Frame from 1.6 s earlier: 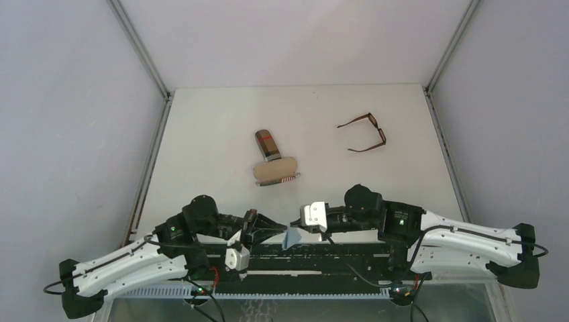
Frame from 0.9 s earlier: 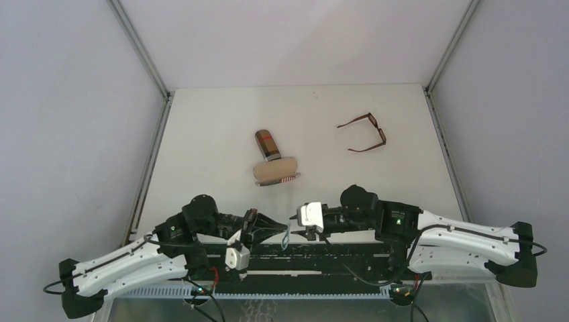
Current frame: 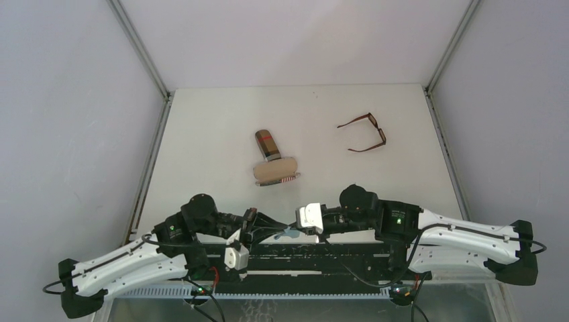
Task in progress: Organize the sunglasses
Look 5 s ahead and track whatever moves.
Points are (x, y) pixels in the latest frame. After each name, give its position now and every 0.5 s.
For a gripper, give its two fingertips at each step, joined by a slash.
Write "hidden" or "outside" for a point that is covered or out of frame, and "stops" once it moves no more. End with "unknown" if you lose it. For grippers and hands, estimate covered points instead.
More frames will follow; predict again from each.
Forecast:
light blue cleaning cloth: (288, 232) (296, 233) (294, 234) (286, 236) (286, 236) (289, 236) (292, 235) (291, 232) (290, 228) (296, 224) (301, 219)
left gripper: (288, 226)/(287, 229) (287, 224)/(286, 227) (286, 224)/(285, 227) (287, 224)/(286, 227) (287, 225)/(286, 228) (288, 226)/(287, 228) (288, 224)/(287, 226) (287, 220)/(286, 223) (288, 218)/(287, 221) (296, 216)/(295, 218) (300, 210)/(299, 212)
right gripper: (290, 224)/(290, 227) (292, 224)/(292, 226) (291, 222)/(292, 228) (289, 221)/(290, 230) (288, 221)/(289, 228) (289, 221)/(289, 229) (290, 223)/(290, 226) (293, 221)/(294, 228) (299, 215)/(299, 230) (318, 198)/(317, 207) (335, 177)/(336, 180)

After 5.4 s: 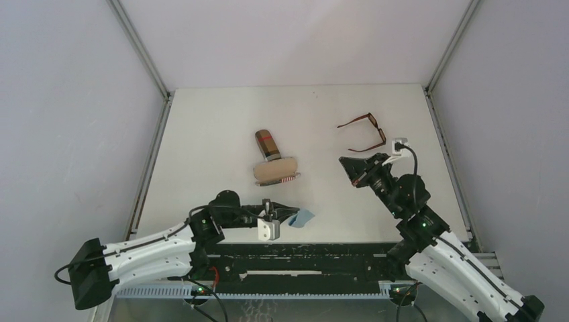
left gripper: (300, 209)/(299, 211) (299, 207)/(298, 209) (298, 206)/(297, 207) (297, 205)/(297, 207) (297, 205)/(296, 207) (297, 206)/(296, 209) (298, 210)/(297, 213) (299, 215)/(298, 217) (301, 220)/(300, 222) (303, 222)/(301, 225) (307, 218)/(305, 221)
right gripper: (339, 158)/(340, 161) (333, 162)/(334, 164) (333, 173)/(333, 176) (330, 177)/(330, 180) (328, 180)/(328, 183) (329, 181)/(328, 184) (333, 176)/(327, 181) (336, 176)/(328, 182) (336, 185)/(331, 190) (337, 190)/(333, 195) (337, 189)/(333, 194)

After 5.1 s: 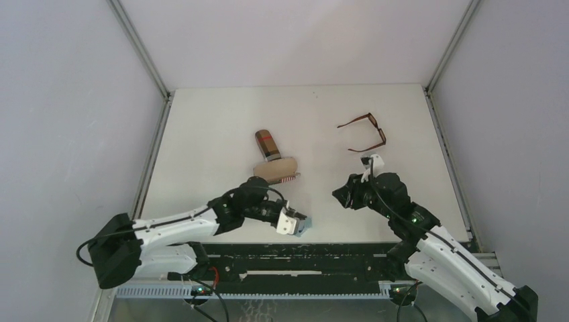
light blue cleaning cloth: (302, 226) (298, 223) (300, 223) (303, 227) (302, 226) (303, 225) (299, 228) (303, 222) (303, 215) (311, 208) (317, 213)
left gripper: (308, 217)/(306, 220) (302, 214)/(301, 217) (301, 214)/(300, 217) (300, 215)/(300, 218) (300, 215)/(300, 218) (300, 215)/(300, 218) (300, 214)/(300, 217) (300, 212)/(300, 215) (301, 206)/(300, 209) (308, 199)/(307, 202) (312, 206)/(310, 209)
right gripper: (337, 189)/(333, 194) (327, 192)/(320, 204) (307, 205)/(307, 224) (304, 208)/(304, 219) (303, 211)/(303, 221) (301, 215)/(301, 217) (302, 218)/(302, 221) (305, 212)/(305, 221) (332, 184)/(326, 192) (346, 184)/(349, 197) (351, 185)/(355, 199)

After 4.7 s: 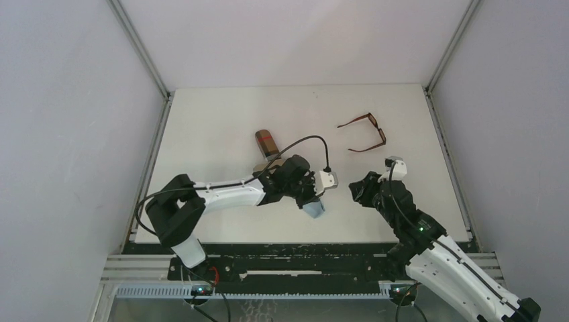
light blue cleaning cloth: (314, 208) (318, 215) (321, 219) (321, 218) (323, 218) (322, 216) (321, 214) (321, 214) (321, 211) (320, 208) (318, 217)
left gripper: (310, 200)/(309, 203) (313, 209)/(311, 212) (315, 214)/(313, 217) (318, 212)/(312, 218) (325, 210)/(314, 219) (321, 201)/(311, 212) (302, 200)/(293, 212) (295, 198)/(287, 211) (295, 197)/(286, 211) (294, 196)/(284, 210) (283, 190)/(275, 208)
right gripper: (349, 184)/(353, 198) (352, 185)/(356, 200) (353, 186)/(357, 201) (353, 186)/(357, 201) (352, 187)/(357, 202) (348, 194)/(351, 206) (340, 203)/(339, 212) (334, 204)/(335, 216) (332, 205)/(333, 214) (328, 207)/(330, 214) (316, 221)/(318, 229)

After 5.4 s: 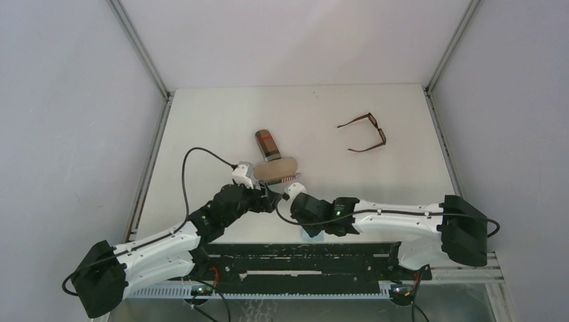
left gripper: (281, 193)/(273, 211) (273, 194)/(267, 212) (265, 195)/(260, 213) (264, 195)/(259, 214) (265, 196)/(259, 214) (272, 194)/(273, 212) (282, 186)/(295, 203) (293, 179)/(303, 201) (283, 169)/(298, 189) (259, 170)/(275, 181) (268, 183)/(266, 203)
right gripper: (309, 227)/(311, 235) (304, 229)/(306, 238) (296, 233)/(297, 242) (292, 234)/(294, 242) (292, 234)/(293, 241) (308, 226)/(310, 228) (318, 214)/(319, 216) (320, 208)/(321, 211) (318, 213)/(320, 216) (314, 225)/(316, 228) (310, 226)/(312, 229)

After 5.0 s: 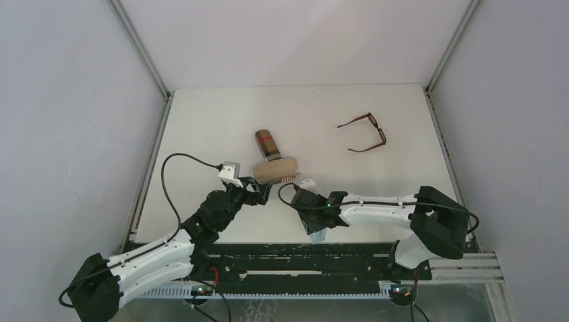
light blue cleaning cloth: (317, 223) (317, 223) (321, 221) (325, 219) (327, 218) (327, 217) (328, 214) (331, 212) stops
left gripper: (268, 183)/(266, 203) (275, 187)/(268, 206) (279, 192)/(271, 210) (282, 193)/(273, 210) (281, 190)/(272, 208) (278, 189)/(270, 208) (284, 187)/(276, 204) (303, 180)/(295, 194) (319, 182)/(310, 199) (324, 185)/(316, 201) (326, 188)/(317, 203)
right gripper: (309, 226)/(312, 229) (316, 225)/(319, 228) (331, 214)/(334, 216) (328, 203)/(332, 204) (326, 196)/(331, 197) (327, 194)/(330, 195) (331, 194)/(334, 195) (339, 197)/(342, 197) (345, 197)/(347, 197) stops

